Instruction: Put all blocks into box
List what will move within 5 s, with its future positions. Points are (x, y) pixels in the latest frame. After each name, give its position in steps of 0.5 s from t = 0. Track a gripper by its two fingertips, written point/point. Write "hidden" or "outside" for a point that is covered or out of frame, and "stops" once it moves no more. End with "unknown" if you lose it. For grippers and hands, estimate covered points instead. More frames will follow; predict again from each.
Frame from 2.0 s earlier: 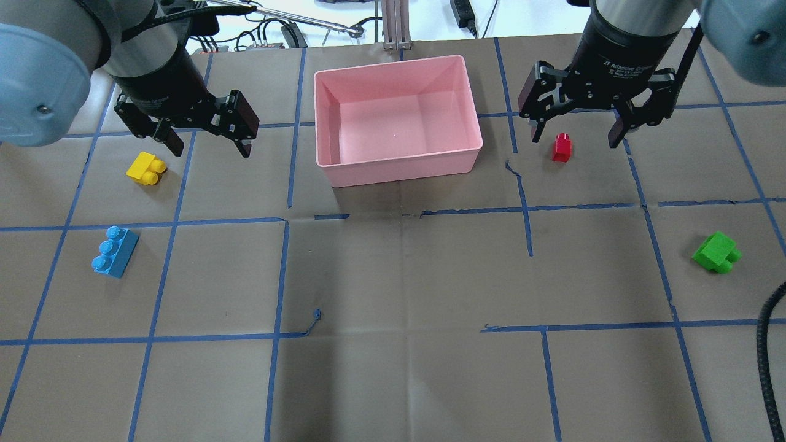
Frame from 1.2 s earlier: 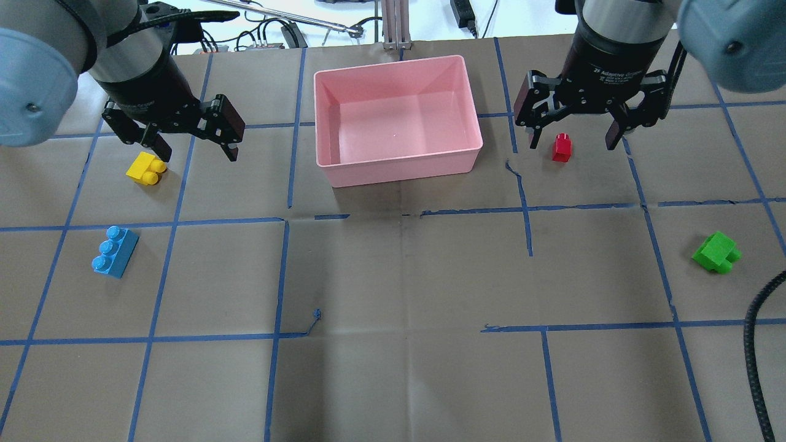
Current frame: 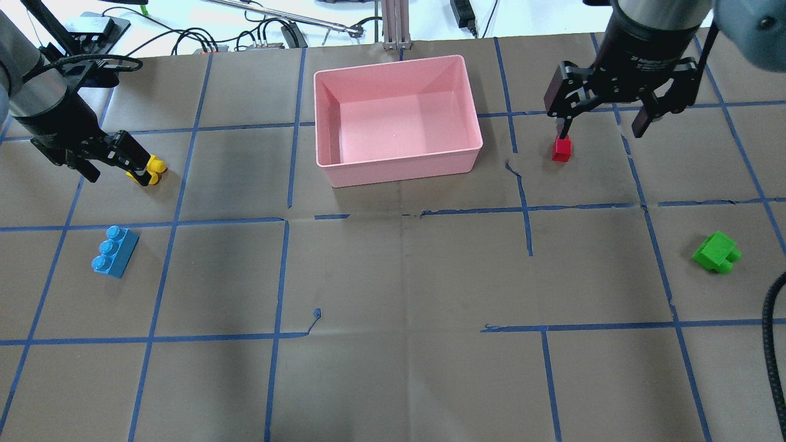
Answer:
blue block: (115, 250) (115, 250) (115, 251) (115, 253) (115, 248) (157, 187) (237, 155) (316, 124) (365, 142) stops
green block: (717, 253) (717, 253) (717, 253) (717, 253) (717, 253) (717, 253) (718, 251) (718, 249) (737, 211) (718, 163) (662, 131)
robot's left gripper: (102, 182)/(147, 186) (99, 196)/(137, 204) (100, 223)/(135, 234) (110, 242)/(140, 251) (119, 236)/(132, 240) (160, 176)/(173, 181) (268, 119)/(280, 127) (341, 97)/(352, 108) (355, 103)/(374, 122) (310, 86)/(341, 112) (194, 105)/(231, 123)
robot's right gripper: (577, 133)/(645, 130) (679, 134)/(736, 116) (759, 160)/outside (748, 204)/(776, 174) (712, 241)/(739, 215) (710, 257)/(734, 232) (713, 267)/(735, 242) (716, 265)/(733, 246) (729, 228)/(751, 210) (707, 174)/(736, 156) (620, 129)/(653, 113)

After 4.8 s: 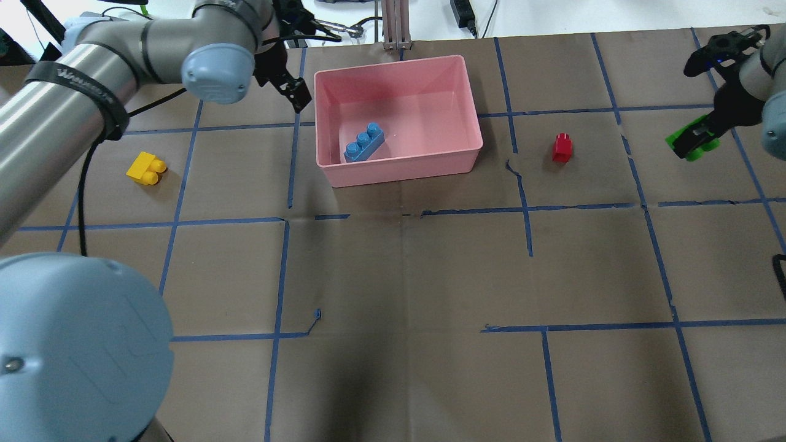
green block: (693, 140) (602, 112) (497, 90) (428, 109) (413, 122) stops
yellow block: (146, 169) (146, 169) (146, 169) (146, 169) (147, 167) (147, 163) (216, 144) (285, 126) (335, 117) (346, 129) (346, 129)
robot's left gripper: (234, 92)/(270, 113) (136, 134)/(174, 145) (119, 155)/(155, 166) (130, 161)/(163, 172) (137, 169)/(165, 178) (147, 158)/(169, 165) (212, 121)/(235, 131) (303, 101)/(324, 116) (331, 107)/(353, 125) (320, 102)/(354, 128) (277, 116)/(325, 130)
robot's right gripper: (656, 142)/(688, 126) (546, 109)/(580, 95) (455, 91)/(488, 83) (419, 100)/(457, 96) (422, 99)/(465, 95) (470, 87)/(515, 81) (524, 89)/(567, 79) (545, 113)/(585, 105) (548, 139)/(587, 137) (551, 150)/(579, 149) (561, 140)/(576, 139)

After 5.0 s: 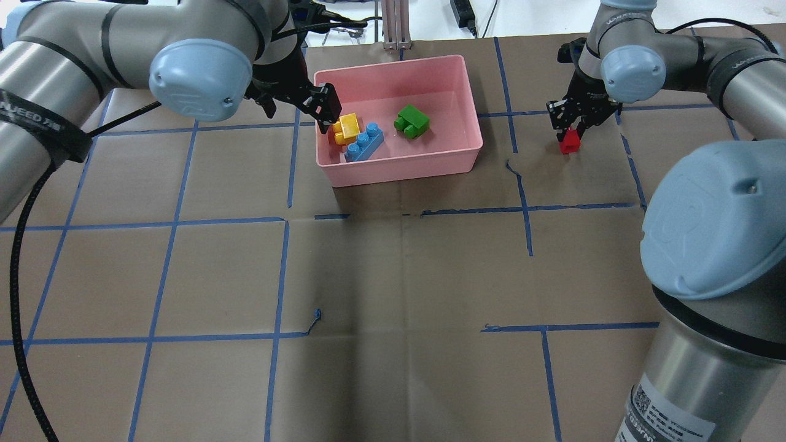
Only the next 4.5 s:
red block: (570, 140) (571, 113) (523, 83) (486, 91) (449, 99) (431, 113) (453, 138) stops
robot's left gripper: (277, 116)/(325, 130) (222, 132)/(280, 134) (198, 143)/(258, 142) (194, 147)/(255, 146) (191, 147)/(253, 147) (189, 147)/(251, 147) stops
robot's right gripper: (561, 140)/(576, 139) (560, 110)/(576, 109) (514, 83)/(531, 81) (438, 94)/(455, 93) (417, 108)/(446, 106) (421, 101)/(463, 97) (442, 97)/(482, 84) (494, 86)/(541, 74) (532, 115)/(592, 109) (536, 137)/(601, 136)

